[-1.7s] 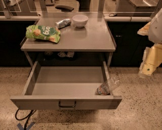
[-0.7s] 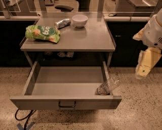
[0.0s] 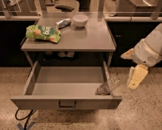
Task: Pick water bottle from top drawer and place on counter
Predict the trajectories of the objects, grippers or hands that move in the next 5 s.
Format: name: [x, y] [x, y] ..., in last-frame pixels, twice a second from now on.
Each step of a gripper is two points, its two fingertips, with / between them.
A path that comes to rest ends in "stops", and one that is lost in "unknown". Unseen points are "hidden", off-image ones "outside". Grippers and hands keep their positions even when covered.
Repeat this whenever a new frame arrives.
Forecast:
white gripper with yellow fingers: [130, 90]/[121, 57] [116, 102]/[107, 71] [109, 106]/[102, 76] [105, 106]/[101, 75] [106, 101]/[105, 70] [107, 96]/[109, 66] [109, 95]/[112, 67] [110, 94]/[114, 67] [110, 96]/[113, 69] [109, 98]/[112, 71] [108, 98]/[111, 71]

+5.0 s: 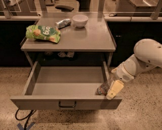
clear plastic water bottle: [108, 87] [107, 87] [107, 86] [102, 85] [98, 74] [94, 64] [92, 59] [90, 46] [89, 34] [89, 28] [83, 23]
white gripper with yellow fingers: [108, 98]/[111, 71] [107, 93]/[108, 78] [107, 90]/[107, 80] [103, 88]/[104, 77] [99, 79]/[100, 65] [96, 70]/[97, 55] [94, 64]/[95, 49] [93, 51]/[94, 36] [94, 40]/[95, 23] [94, 34]/[95, 17] [90, 27]/[89, 13]

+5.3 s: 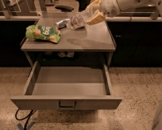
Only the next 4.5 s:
clear plastic water bottle: [82, 19] [86, 17] [94, 18] [98, 22] [99, 29] [99, 31] [99, 32] [99, 32] [98, 32] [100, 37]
white gripper with yellow fingers: [87, 23]/[87, 8] [90, 20]/[89, 7] [95, 20]/[94, 8] [100, 25]/[100, 13] [103, 32]/[104, 21] [103, 34]/[106, 24] [103, 34]/[106, 25] [103, 34]/[106, 25] [103, 34]/[106, 25] [106, 37]/[109, 22]

